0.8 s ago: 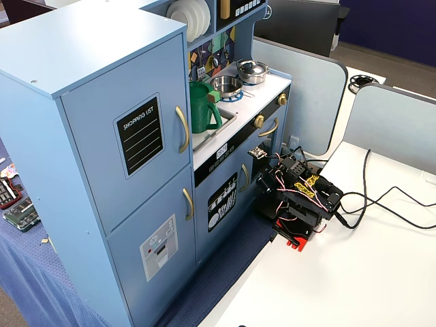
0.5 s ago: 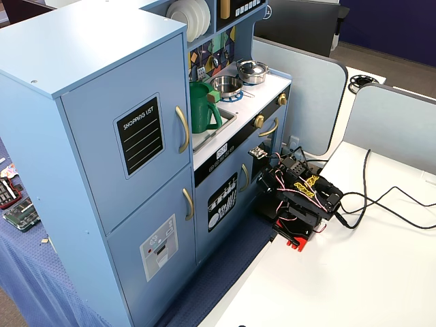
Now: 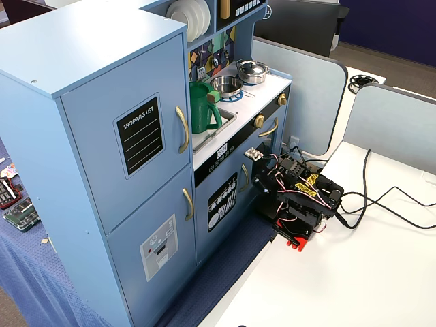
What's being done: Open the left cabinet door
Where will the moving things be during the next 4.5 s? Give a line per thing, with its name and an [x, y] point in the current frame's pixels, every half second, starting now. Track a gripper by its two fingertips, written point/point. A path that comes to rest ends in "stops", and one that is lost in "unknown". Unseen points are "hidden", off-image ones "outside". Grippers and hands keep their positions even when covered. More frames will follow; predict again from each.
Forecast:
blue cabinet door with shopping list: [137, 132] [137, 132] [137, 132] [139, 133] [149, 139] [151, 140] [151, 140] [159, 155] [162, 161] [162, 162]
gripper: [257, 192]/[256, 193] [205, 156]/[204, 160] [194, 137]/[193, 142] [184, 137]/[184, 143] [191, 154]/[193, 161] [221, 139]/[222, 144] [207, 136]/[207, 136] [210, 170]/[210, 170] [212, 161]/[212, 161] [250, 184]/[250, 184]

